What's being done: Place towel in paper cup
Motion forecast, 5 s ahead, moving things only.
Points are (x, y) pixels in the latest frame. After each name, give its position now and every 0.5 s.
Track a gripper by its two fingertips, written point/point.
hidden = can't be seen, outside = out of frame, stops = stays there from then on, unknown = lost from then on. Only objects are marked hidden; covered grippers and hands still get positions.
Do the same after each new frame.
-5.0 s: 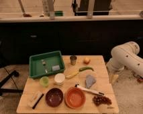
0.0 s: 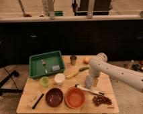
blue-gray towel: (89, 81) (89, 81) (88, 81) (88, 81) (87, 81) (87, 81) (86, 81) (86, 81) (86, 81) stops
robot's right gripper: (94, 86)/(88, 73) (93, 87)/(88, 74) (93, 88)/(88, 75) (93, 89)/(88, 76) (93, 89)/(88, 77) (92, 89)/(88, 79) (90, 86)/(88, 82) (90, 85)/(89, 84) (90, 82)/(90, 81) (89, 80)/(89, 79) (86, 79)/(86, 78)

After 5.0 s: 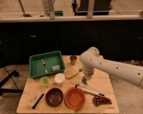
blue-gray towel: (85, 80) (82, 80) (79, 80) (76, 81) (73, 81) (70, 81) (67, 81) (64, 81) (62, 81) (59, 81) (60, 82)
robot's right gripper: (86, 79)/(86, 78) (82, 78)/(82, 78) (77, 78)/(77, 77) (72, 78)/(72, 77) (69, 78)/(68, 77) (66, 78)/(66, 77) (64, 78)/(64, 77) (63, 78)/(62, 77) (60, 78)/(60, 77) (60, 79)/(60, 78) (60, 80)/(60, 79)

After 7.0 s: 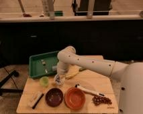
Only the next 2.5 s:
robot's right gripper: (59, 78)/(58, 77) (59, 78)/(58, 77) (59, 77)/(58, 76) (59, 78)/(58, 76) (61, 82)/(57, 72) (62, 84)/(56, 71)

